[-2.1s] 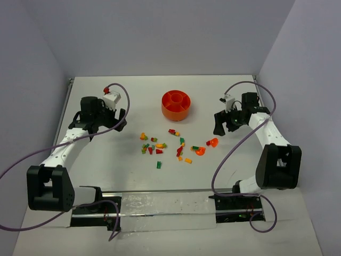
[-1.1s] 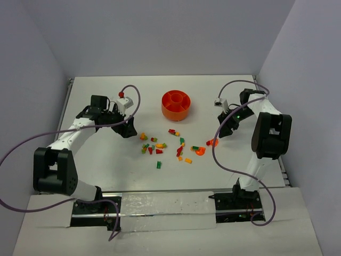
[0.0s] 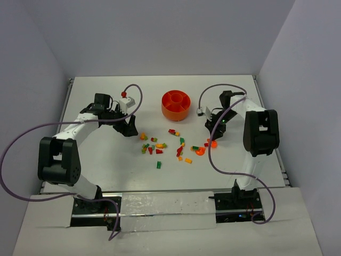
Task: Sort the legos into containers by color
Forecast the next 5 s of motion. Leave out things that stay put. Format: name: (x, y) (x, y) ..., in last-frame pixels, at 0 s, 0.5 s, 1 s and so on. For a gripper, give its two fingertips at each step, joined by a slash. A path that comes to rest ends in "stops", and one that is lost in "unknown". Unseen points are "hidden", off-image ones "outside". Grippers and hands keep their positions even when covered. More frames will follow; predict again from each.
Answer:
orange round piece with red brick: (211, 143) (211, 143) (210, 143) (210, 143) (210, 143) (210, 141) (210, 139) (198, 128) (182, 125) (176, 128) (178, 128)
robot's left gripper: (129, 126)/(138, 133) (129, 127)/(138, 134) (129, 126)/(138, 134) (128, 126)/(138, 133) (128, 126)/(137, 132) (127, 126)/(137, 133) (128, 125)/(138, 132) (135, 117)/(143, 122) (163, 123)/(168, 128) (170, 129)/(174, 131) (171, 129)/(172, 130)
robot's right gripper: (211, 140)/(212, 136) (210, 143)/(211, 136) (211, 143)/(212, 136) (211, 149)/(217, 140) (211, 143)/(217, 135) (210, 143)/(214, 137) (210, 140)/(211, 139) (202, 127)/(202, 127) (182, 128)/(182, 128) (176, 131)/(176, 131) (176, 131)/(176, 131)

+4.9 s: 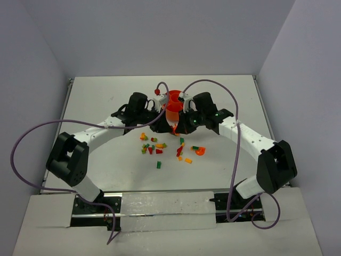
orange round piece with red brick: (176, 129) (189, 124) (201, 130) (196, 136) hidden hidden hidden hidden (196, 138) stops
orange round piece: (200, 151) (200, 151) (200, 151) (201, 151) (201, 151) (201, 151) (201, 151) (195, 149) (189, 147) (182, 151) (180, 151)
dark green flat brick: (196, 148) (196, 148) (196, 148) (196, 149) (196, 149) (196, 149) (196, 149) (190, 146) (184, 143) (178, 146) (177, 145)
small yellow-orange brick: (192, 148) (192, 148) (192, 148) (193, 150) (193, 150) (193, 150) (193, 150) (187, 147) (181, 143) (175, 145) (173, 145)
robot's left gripper: (172, 129)/(173, 130) (169, 131)/(170, 132) (160, 137)/(160, 137) (158, 139)/(160, 140) (161, 131)/(167, 139) (158, 129)/(163, 135) (157, 127)/(162, 133) (157, 127)/(162, 132) (160, 129)/(162, 133) (170, 133)/(171, 138) (173, 137)/(173, 142)
robot's right gripper: (176, 131)/(176, 131) (183, 127)/(183, 127) (199, 131)/(199, 131) (198, 140)/(206, 136) (197, 145)/(200, 140) (194, 153)/(195, 146) (194, 152)/(195, 145) (195, 151)/(195, 149) (184, 145)/(184, 142) (177, 147)/(177, 145) (175, 147)/(175, 145)

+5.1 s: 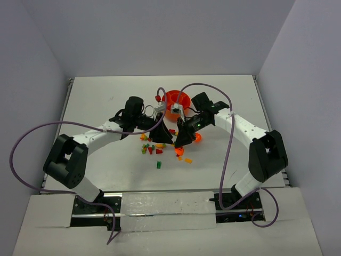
orange round piece: (180, 151) (179, 150) (181, 146) (184, 141) (182, 140) (176, 136) (170, 130) (169, 131) (161, 128) (143, 125) (132, 127)
dark green flat brick: (176, 145) (176, 144) (179, 141) (181, 135) (179, 135) (176, 134) hidden hidden hidden hidden hidden
small yellow-orange brick: (173, 145) (173, 143) (166, 141) (153, 138) hidden (139, 146) stops
robot's left gripper: (173, 138)/(173, 142) (173, 142)/(173, 144) (169, 143)/(169, 143) (142, 136)/(143, 137) (133, 141)/(139, 145) (144, 129)/(150, 134) (159, 132)/(165, 134) (164, 129)/(167, 129) (167, 128)/(167, 128) (148, 127)/(148, 127) (127, 129)/(127, 129)
robot's right gripper: (175, 146)/(175, 145) (175, 145)/(175, 143) (178, 141)/(179, 139) (180, 136)/(181, 134) (178, 135)/(179, 134) (174, 129)/(175, 129) (168, 121)/(170, 122) (167, 123)/(169, 123) (167, 122)/(169, 122) (184, 116)/(187, 116) (206, 136)/(209, 135)

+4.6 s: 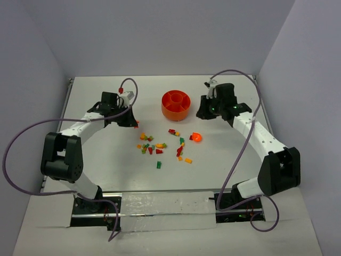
orange round piece: (135, 124) (131, 128) (127, 133) hidden hidden hidden hidden hidden (125, 135) stops
red sloped brick: (180, 149) (180, 149) (180, 149) (180, 149) (180, 149) (180, 149) (179, 150) (176, 144) (171, 133) stops
small red brick: (178, 155) (178, 155) (178, 155) (178, 155) (178, 155) (178, 155) (177, 155) (175, 149) (171, 137) stops
small lime brick: (182, 154) (182, 154) (182, 154) (182, 154) (182, 154) (182, 154) (181, 153) (178, 147) (174, 134) hidden hidden
robot's left gripper: (138, 125)/(138, 125) (126, 131)/(126, 131) (123, 133)/(132, 137) (145, 138)/(150, 143) (168, 147)/(169, 148) (179, 145)/(182, 147) (179, 147)/(182, 150) (178, 147)/(180, 148) (173, 126)/(175, 126) (174, 127)/(176, 127) (173, 130)/(175, 130)
robot's right gripper: (196, 115)/(199, 115) (207, 138)/(209, 137) (203, 140)/(212, 136) (192, 141)/(199, 136) (200, 136)/(206, 134) (205, 136)/(211, 134) (205, 136)/(211, 135) (201, 136)/(206, 135) (184, 133)/(187, 133) (174, 134)/(178, 135) (174, 134)/(175, 135)

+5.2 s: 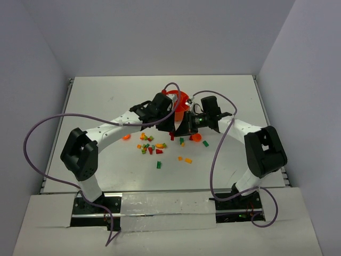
red sloped brick: (172, 134) (168, 133) (164, 134) (154, 137) (144, 132) (140, 128) hidden hidden hidden hidden hidden
small red brick: (172, 138) (173, 137) (174, 137) (176, 139) (175, 139) (170, 135) (164, 133) (163, 133) hidden (155, 131) (152, 133)
robot's left gripper: (173, 130)/(175, 131) (172, 130)/(173, 130) (164, 132)/(166, 133) (155, 135)/(157, 136) (142, 129)/(144, 129) (134, 126)/(144, 125) (153, 125)/(158, 126) (156, 131)/(162, 132) (161, 134)/(163, 134) (158, 134)/(158, 134) (150, 135)/(150, 135)
robot's right gripper: (174, 135)/(174, 135) (173, 135)/(173, 135) (177, 134)/(177, 134) (178, 136)/(178, 136) (178, 136)/(178, 136) (172, 132)/(172, 132) (165, 129)/(165, 129) (165, 130)/(165, 130) (164, 129)/(164, 129) (171, 128)/(171, 128) (198, 126)/(199, 126)

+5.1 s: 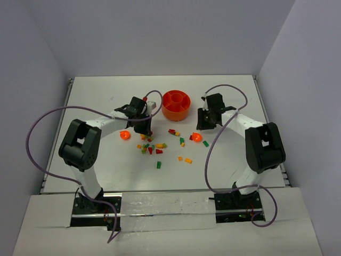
green and yellow brick stack: (182, 142) (182, 142) (182, 142) (182, 143) (180, 143) (176, 139) (170, 141) (167, 142) (168, 141) (164, 138) (158, 134)
robot's left gripper: (150, 135)/(150, 135) (147, 134)/(152, 135) (143, 127)/(151, 129) (142, 127)/(151, 128) (145, 127)/(152, 128) (155, 128)/(161, 128) (161, 132)/(166, 130) (164, 135)/(168, 133) (167, 137)/(168, 137) (162, 135)/(163, 134) (156, 129)/(156, 129)
robot's right gripper: (197, 129)/(201, 128) (192, 131)/(199, 129) (177, 138)/(184, 136) (178, 142)/(184, 141) (178, 142)/(181, 141) (173, 134)/(176, 133) (166, 141)/(168, 139) (165, 139)/(167, 137) (165, 140)/(168, 138) (161, 143)/(172, 133) (166, 137)/(172, 132)

